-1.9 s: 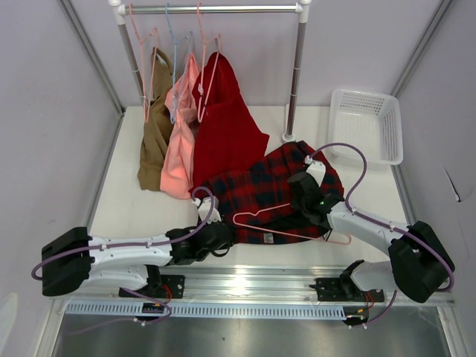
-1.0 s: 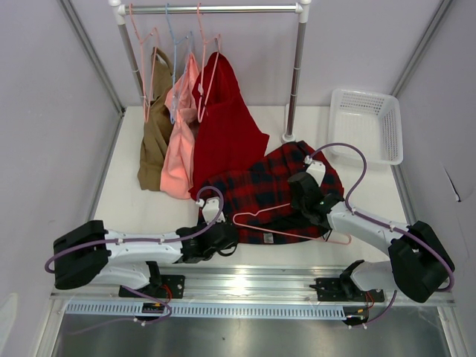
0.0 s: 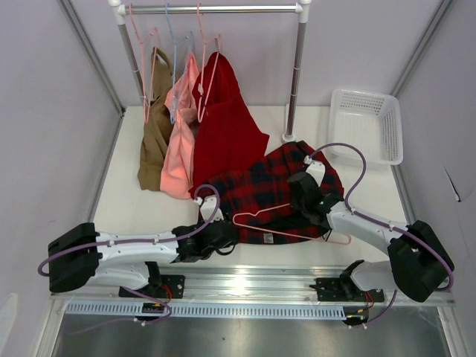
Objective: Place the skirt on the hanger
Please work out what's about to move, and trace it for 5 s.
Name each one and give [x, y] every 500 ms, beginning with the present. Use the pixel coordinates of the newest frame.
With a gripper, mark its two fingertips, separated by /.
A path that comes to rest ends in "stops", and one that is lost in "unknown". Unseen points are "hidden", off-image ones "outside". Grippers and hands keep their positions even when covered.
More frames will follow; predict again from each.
pink wire hanger: [292, 217] [292, 217] [292, 217] [292, 217] [292, 217] [291, 216] [289, 219] [289, 219] [288, 217] [285, 214] [282, 213]
robot's left gripper: [227, 233]/[238, 231] [229, 236]/[239, 234] [231, 233]/[238, 232] [233, 232]/[235, 232] [234, 231]/[234, 231] [226, 227]/[226, 227] [225, 223]/[225, 223] [224, 224]/[224, 224] [224, 227]/[224, 227] [224, 229]/[224, 229] [219, 228]/[219, 228]
robot's right gripper: [296, 197]/[298, 197] [296, 197]/[298, 198] [296, 197]/[298, 198] [295, 198]/[297, 198] [295, 198]/[297, 198] [295, 195]/[297, 195] [293, 200]/[295, 201] [292, 201]/[294, 201] [291, 197]/[293, 197] [289, 194]/[291, 194] [285, 193]/[287, 193]

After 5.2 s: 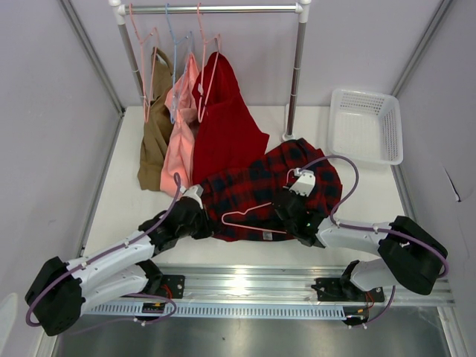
robot's right gripper: [286, 192]/[288, 192] [289, 194]/[291, 194] [289, 195]/[291, 195] [282, 194]/[284, 195] [275, 195]/[277, 195] [267, 196]/[275, 197] [266, 197]/[268, 197] [272, 195]/[273, 195] [273, 192]/[275, 192] [275, 186]/[277, 187] [282, 187]/[284, 187]

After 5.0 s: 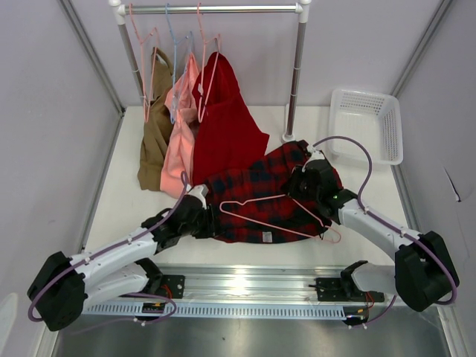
pink wire hanger: [282, 210] [286, 214] stops
robot's left gripper: [216, 230]/[223, 229] [218, 226]/[218, 226] [218, 221]/[218, 221] [218, 221]/[219, 221] [218, 225]/[219, 225] [218, 228]/[220, 228] [217, 231]/[217, 231] [217, 233]/[222, 234] [221, 234]/[221, 234] stops
robot's right gripper: [282, 187]/[284, 188] [287, 191]/[289, 191] [283, 199]/[285, 199] [282, 202]/[284, 201] [280, 199]/[282, 199] stops

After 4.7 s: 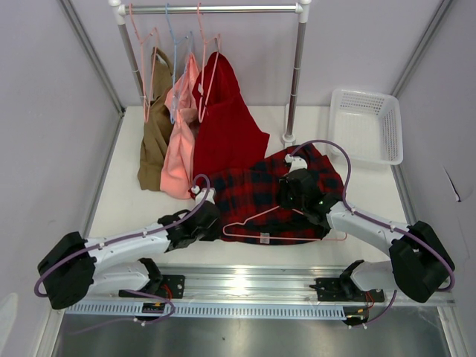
pink wire hanger: [284, 216] [284, 216] [282, 215] [281, 214] [278, 213] [273, 213] [269, 213] [268, 213] [269, 209] [271, 205] [271, 185]
robot's left gripper: [218, 231]/[218, 231] [220, 231]/[220, 231] [223, 229]/[223, 229] [224, 230]/[224, 230] [224, 229]/[224, 229] [224, 225]/[224, 225] [223, 215]/[223, 215] [215, 209]/[215, 209] [217, 213]/[224, 215] [223, 204]/[231, 207] [224, 180]/[232, 183]
robot's right gripper: [278, 197]/[280, 197] [279, 197]/[281, 197] [279, 195]/[281, 195] [276, 195]/[278, 195] [269, 196]/[271, 195] [265, 196]/[267, 196] [261, 195]/[263, 195] [259, 194]/[261, 194] [262, 189]/[264, 189] [267, 185]/[268, 185] [268, 166]/[270, 166]

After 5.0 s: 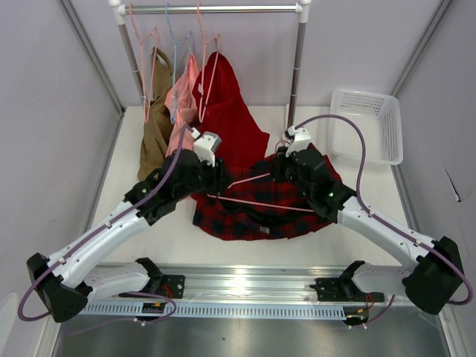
pink wire hanger: [271, 183] [272, 165] [273, 139] [275, 123] [271, 123] [268, 123] [268, 123] [265, 124] [262, 124] [258, 122] [253, 119]
robot's left gripper: [224, 176]/[232, 179] [218, 164]/[228, 168] [209, 139]/[220, 143] [205, 104]/[219, 109] [237, 100]/[247, 113] [259, 108]/[263, 121] [265, 119]/[266, 124] [267, 128]/[267, 128] [265, 127]/[265, 127] [261, 124]/[261, 124] [258, 118]/[258, 118]
robot's right gripper: [268, 162]/[270, 162] [268, 141]/[271, 140] [268, 113]/[271, 112] [269, 95]/[272, 95] [261, 96]/[263, 95] [259, 96]/[261, 95] [259, 96]/[260, 95] [257, 99]/[259, 98] [254, 97]/[256, 96] [250, 97]/[277, 87] [258, 99]/[286, 90]

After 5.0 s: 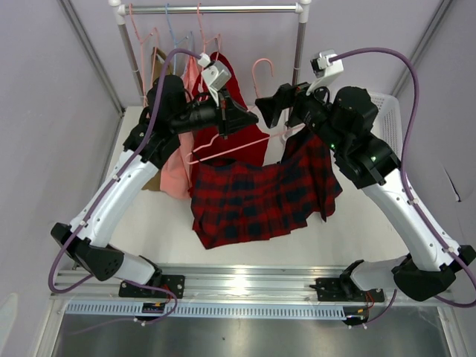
red and navy plaid skirt: [266, 190] [253, 172] [234, 157] [230, 154] stops
pink wire hanger: [252, 118] [237, 101] [227, 83] [226, 79] [227, 80] [227, 79] [227, 79] [226, 80] [223, 83] stops
robot's left gripper: [258, 118]/[258, 118] [238, 101]/[238, 101] [220, 75]/[220, 75] [229, 77]/[229, 77] [229, 77]/[229, 77] [230, 76]/[230, 76] [230, 77]/[230, 77] [230, 77]/[230, 77] [226, 80]/[226, 80] stops
robot's right gripper: [258, 99]/[287, 90] [286, 91]/[318, 86] [292, 89]/[324, 87] [237, 143]/[252, 130] [197, 155]/[207, 142] [191, 143]/[200, 134] [185, 137]/[192, 129] [191, 126]/[193, 124] [188, 129]/[205, 118] [216, 128]/[237, 114] [292, 71]/[303, 69]

